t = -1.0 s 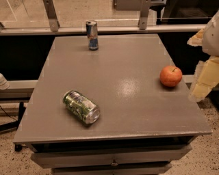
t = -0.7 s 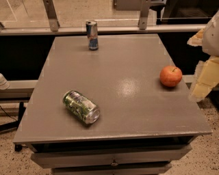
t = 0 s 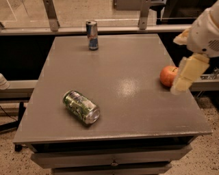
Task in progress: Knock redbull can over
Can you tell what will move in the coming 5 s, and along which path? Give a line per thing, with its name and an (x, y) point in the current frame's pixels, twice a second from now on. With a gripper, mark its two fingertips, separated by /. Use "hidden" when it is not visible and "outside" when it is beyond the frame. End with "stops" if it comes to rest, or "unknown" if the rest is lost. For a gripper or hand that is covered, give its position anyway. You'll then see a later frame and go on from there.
blue and silver Red Bull can: (92, 35) (92, 35) (92, 35) (92, 35) (92, 35) (92, 35) (92, 35) (92, 35) (92, 35) (93, 35) (97, 34)
robot gripper with yellow fingers: (175, 92)/(175, 41) (137, 74)/(144, 33) (108, 57)/(123, 21) (107, 56)/(122, 21) (103, 53)/(120, 20) (97, 49)/(116, 20) (92, 44)/(111, 18) (87, 39)/(106, 17) (83, 36)/(100, 18) (86, 32)/(90, 25) (91, 30)/(94, 23)

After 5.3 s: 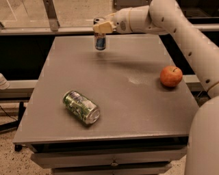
blue and silver Red Bull can: (100, 34) (107, 34) (113, 41) (111, 55) (104, 61) (96, 63) (89, 74) stops
robot gripper with yellow fingers: (94, 29)/(97, 22) (100, 31)/(102, 22) (106, 40)/(106, 29) (105, 56)/(100, 45) (98, 63)/(92, 52) (90, 66)/(83, 54) (90, 76)/(76, 52) (92, 79)/(74, 50) (96, 81)/(83, 49) (109, 76)/(108, 43) (118, 68)/(127, 36)

